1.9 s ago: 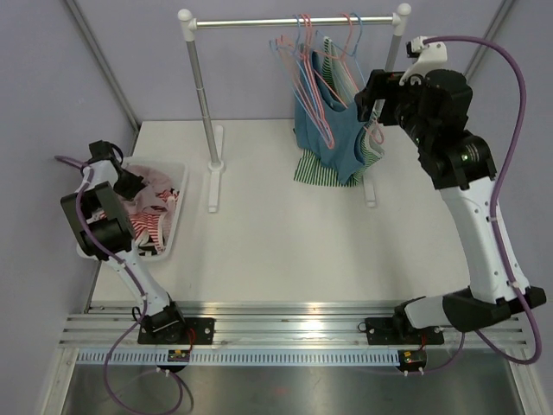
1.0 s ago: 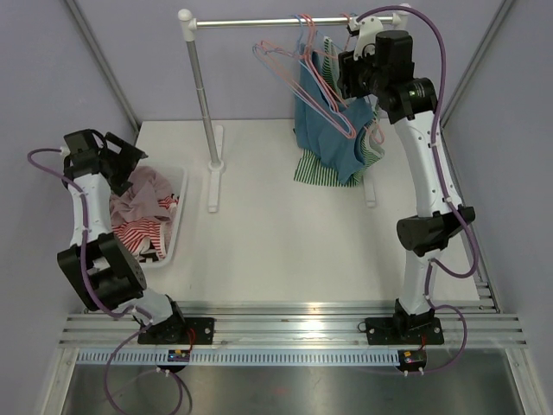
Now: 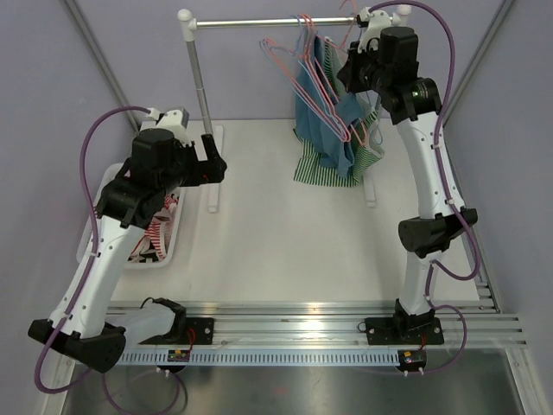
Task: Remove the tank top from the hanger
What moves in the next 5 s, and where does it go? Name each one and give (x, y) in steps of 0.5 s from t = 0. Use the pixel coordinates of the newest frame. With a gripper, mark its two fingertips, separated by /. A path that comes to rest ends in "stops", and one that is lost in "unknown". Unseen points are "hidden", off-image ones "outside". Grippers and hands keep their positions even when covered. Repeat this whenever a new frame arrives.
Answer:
blue tank top: (327, 119) (341, 126) (363, 168) (351, 194) (344, 195) (303, 200) (261, 204) (265, 206) (248, 241) (222, 244) (222, 248)
pink hanger: (345, 76) (362, 90) (394, 127) (381, 148) (373, 150) (347, 113) (319, 74) (357, 63) (348, 95) (368, 121) (361, 104)
robot's left gripper: (191, 167)/(224, 164) (200, 129)/(235, 134) (277, 85)/(311, 105) (314, 89)/(340, 107) (317, 100)/(317, 100) (213, 91)/(213, 91) (200, 124)/(200, 124) (198, 167)/(198, 167) (206, 186)/(206, 186) (207, 186)/(207, 186) (210, 202)/(234, 205)
robot's right gripper: (341, 75)/(341, 75) (362, 86)/(362, 86) (394, 126)/(394, 126) (384, 153)/(384, 153) (374, 156)/(374, 156) (359, 168)/(359, 168) (328, 101)/(328, 101) (376, 92)/(376, 92) (350, 116)/(350, 116) (384, 123)/(384, 123) (356, 103)/(356, 103)

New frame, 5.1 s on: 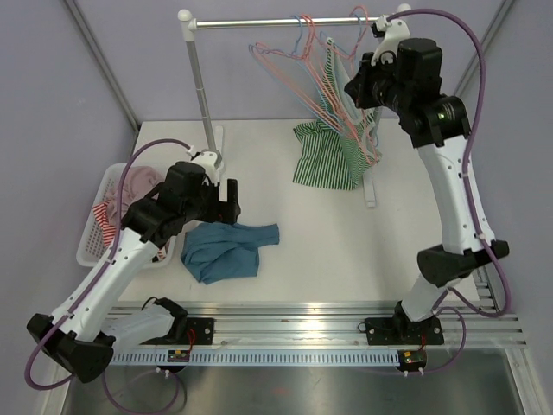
blue tank top: (225, 250) (225, 250) (225, 250) (226, 249) (207, 224) (161, 186) (147, 193) (150, 193) (148, 189) stops
pink hanger: (356, 95) (341, 88) (337, 86) (327, 85) (315, 84) (321, 85) (320, 85) (330, 85) stops
robot's left gripper: (208, 205)/(239, 210) (209, 219)/(241, 222) (207, 241)/(238, 240) (227, 252)/(230, 252) (209, 212)/(210, 212) (125, 169)/(125, 168) (150, 201)/(151, 201) (155, 196)/(158, 193) (144, 190)/(163, 169) (135, 171)/(160, 151) (157, 175)/(189, 163)
robot's right gripper: (348, 88)/(348, 88) (330, 80)/(330, 80) (319, 87)/(336, 81) (331, 101)/(362, 87) (356, 133)/(388, 114) (361, 141)/(394, 124) (361, 129)/(396, 118) (353, 124)/(387, 115) (360, 83)/(398, 76) (352, 85)/(372, 81) (358, 86)/(359, 86)

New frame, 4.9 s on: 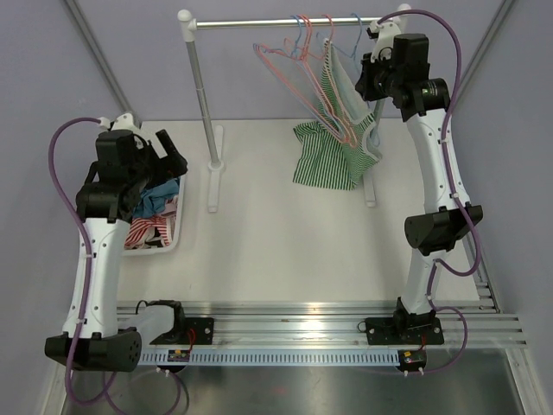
green and white striped tank top: (337, 137) (342, 138) (357, 158) (375, 182) (380, 209) (374, 211) (362, 205) (287, 177) (278, 217) (264, 248) (264, 252)
pink hanger: (329, 84) (328, 85) (323, 85) (320, 85) (320, 85) (318, 85) (316, 83) stops
light blue hanger: (355, 85) (364, 73) (383, 87) (403, 109) (409, 140) (398, 151) (383, 154) (339, 149) (342, 81) (378, 86) (382, 98)
robot's left gripper: (154, 174)/(185, 161) (176, 170)/(210, 165) (193, 154)/(229, 155) (253, 103)/(291, 116) (320, 102)/(352, 125) (332, 108)/(351, 120) (303, 111)/(303, 111) (207, 103)/(207, 103) (240, 177)/(240, 177) (230, 195)/(231, 195) (212, 206)/(244, 207)
robot's right gripper: (357, 87)/(358, 87) (366, 69)/(368, 69) (376, 65)/(377, 65) (404, 100)/(405, 100) (413, 138)/(414, 137) (399, 147)/(400, 146) (385, 153)/(386, 153) (357, 158)/(357, 157) (351, 99)/(352, 98) (395, 127)/(396, 127) (383, 104)/(384, 104)

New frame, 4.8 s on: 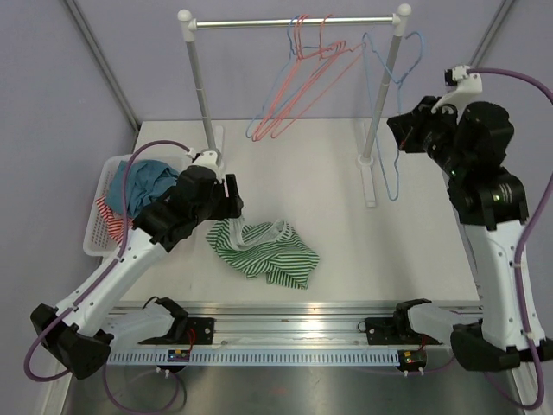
blue tank top: (143, 188) (143, 188) (143, 188) (143, 188) (143, 188) hidden (143, 188) (148, 187) (162, 174) stops
green and white striped tank top: (264, 252) (264, 252) (265, 253) (266, 254) (265, 256) (217, 218) (148, 181) (148, 201) (153, 193) (155, 189) (156, 186)
pink hanger: (316, 80) (314, 81) (304, 83) (311, 84) (320, 85) (325, 85) (324, 82) (324, 82) (332, 81) stops
light blue hanger: (387, 111) (372, 79) (359, 84) (361, 81) (359, 80) (357, 83) (357, 84) (357, 81) stops
white laundry basket: (137, 205) (137, 205) (137, 205) (137, 205) (137, 205) (137, 205) (137, 205) (137, 204) (150, 192) (154, 190) (156, 189)
robot's left gripper: (219, 203)/(242, 203) (205, 209)/(239, 210) (232, 225)/(263, 232) (253, 235)/(282, 244) (269, 254)/(275, 256) (236, 209)/(237, 209) (132, 167)/(132, 166) (142, 202)/(142, 202) (153, 190)/(159, 187) (132, 180)/(159, 164) (128, 182)/(165, 172)
robot's right gripper: (391, 120)/(392, 120) (375, 70)/(376, 70) (358, 89)/(359, 89) (349, 98)/(371, 98) (379, 123)/(415, 121) (392, 142)/(430, 138) (379, 157)/(412, 153) (366, 169)/(394, 161) (367, 172)/(395, 163) (374, 170)/(405, 166) (383, 180)/(417, 180)

